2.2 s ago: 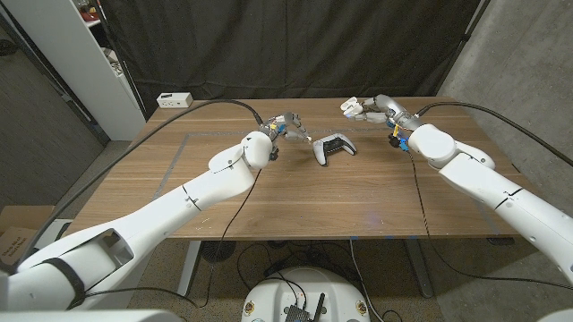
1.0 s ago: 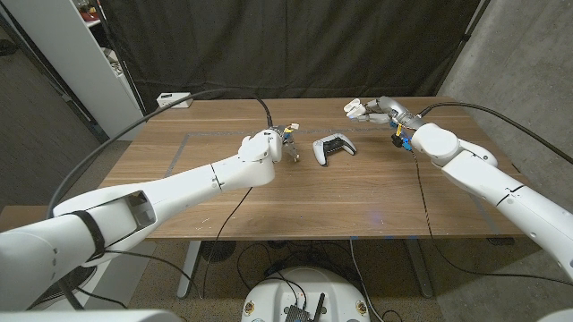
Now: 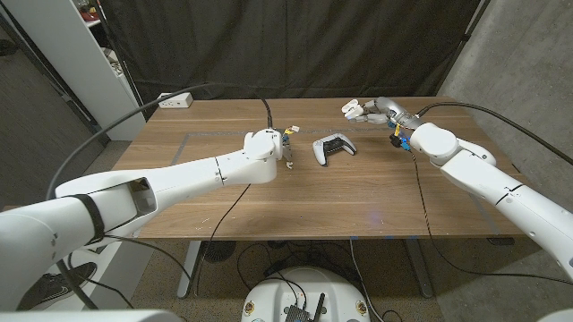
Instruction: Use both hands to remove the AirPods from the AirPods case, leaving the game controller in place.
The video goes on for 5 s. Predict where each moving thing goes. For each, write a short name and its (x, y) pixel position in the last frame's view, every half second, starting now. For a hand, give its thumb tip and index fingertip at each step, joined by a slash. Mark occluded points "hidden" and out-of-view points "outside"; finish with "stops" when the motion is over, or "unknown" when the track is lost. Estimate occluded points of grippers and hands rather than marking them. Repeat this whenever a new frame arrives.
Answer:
left robot hand: (288, 163)/(292, 161) (295, 150)/(297, 145) (309, 130)/(311, 124) (325, 113)/(325, 106) (337, 105)/(338, 98) (342, 106)/(342, 98) (345, 107)/(346, 101) stops

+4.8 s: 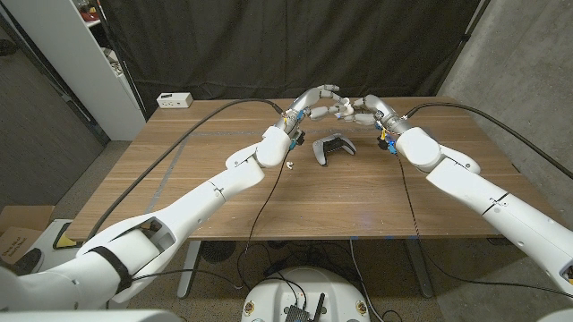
white AirPod earbud: (343, 107) (344, 108) (345, 109) (345, 109) (344, 108) (344, 107) (342, 106) (340, 106) (337, 108) (333, 114) (327, 127)
left robot hand: (344, 108)/(344, 102) (344, 109)/(343, 103) (345, 110)/(343, 104) (345, 110)/(344, 105) (344, 109)/(342, 104) (344, 108)/(339, 103) (341, 107)/(336, 103) (338, 106)/(333, 103) (335, 108)/(330, 105) (331, 113)/(325, 109) (324, 125)/(320, 120)
right robot hand: (344, 117)/(352, 105) (344, 119)/(352, 105) (345, 120)/(352, 106) (346, 120)/(353, 106) (347, 119)/(354, 106) (349, 118)/(355, 105) (350, 118)/(355, 105) (350, 119)/(356, 106) (353, 116)/(358, 105) stops

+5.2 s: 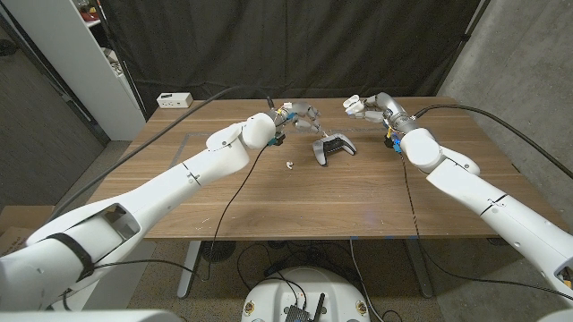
white AirPod earbud: (324, 134) (318, 146) (313, 154) (309, 158) (302, 156) (296, 156) stops
left robot hand: (322, 132)/(319, 127) (317, 144)/(317, 140) (312, 152)/(313, 148) (307, 156)/(310, 153) (304, 157)/(308, 155) (307, 151)/(311, 148) (317, 136)/(315, 128) (324, 126)/(321, 114) (332, 115)/(326, 99) (341, 112)/(337, 98) (345, 111)/(346, 102)

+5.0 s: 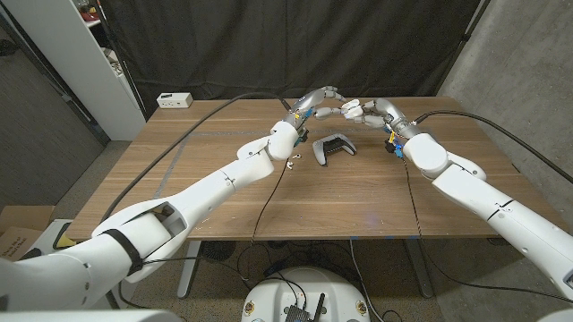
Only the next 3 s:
white AirPods case: (352, 109) (352, 111) (353, 112) (354, 112) (357, 112) (367, 111) (375, 110)
right robot hand: (354, 119)/(360, 107) (354, 120)/(360, 108) (354, 121)/(360, 109) (355, 121)/(362, 109) (357, 121)/(365, 109) (367, 120)/(374, 108) (375, 119)/(382, 107)

